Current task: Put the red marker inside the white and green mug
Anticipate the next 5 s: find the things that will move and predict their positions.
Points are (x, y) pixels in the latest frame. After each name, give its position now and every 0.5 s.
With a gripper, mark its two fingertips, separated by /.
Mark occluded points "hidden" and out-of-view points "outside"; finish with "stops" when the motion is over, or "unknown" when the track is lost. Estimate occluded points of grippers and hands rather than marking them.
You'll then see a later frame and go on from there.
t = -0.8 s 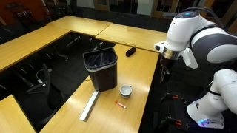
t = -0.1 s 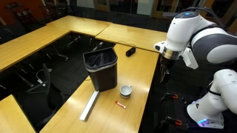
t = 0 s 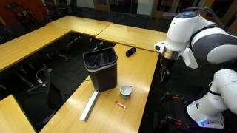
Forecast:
gripper: (161, 72)/(162, 82) (154, 71)/(154, 81) (142, 79)/(140, 88) (137, 87)/(133, 95) (136, 87)/(132, 95) (130, 96)/(126, 105) (123, 99)/(119, 107) (120, 101)/(117, 108) (118, 103)/(117, 106) (118, 102)/(117, 104) (116, 96)/(114, 97)

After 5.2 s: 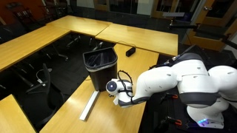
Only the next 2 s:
gripper: (117, 92)/(115, 93) (119, 85)/(117, 86) (124, 82)/(122, 82) (127, 85)/(126, 85) (129, 85)/(123, 86)

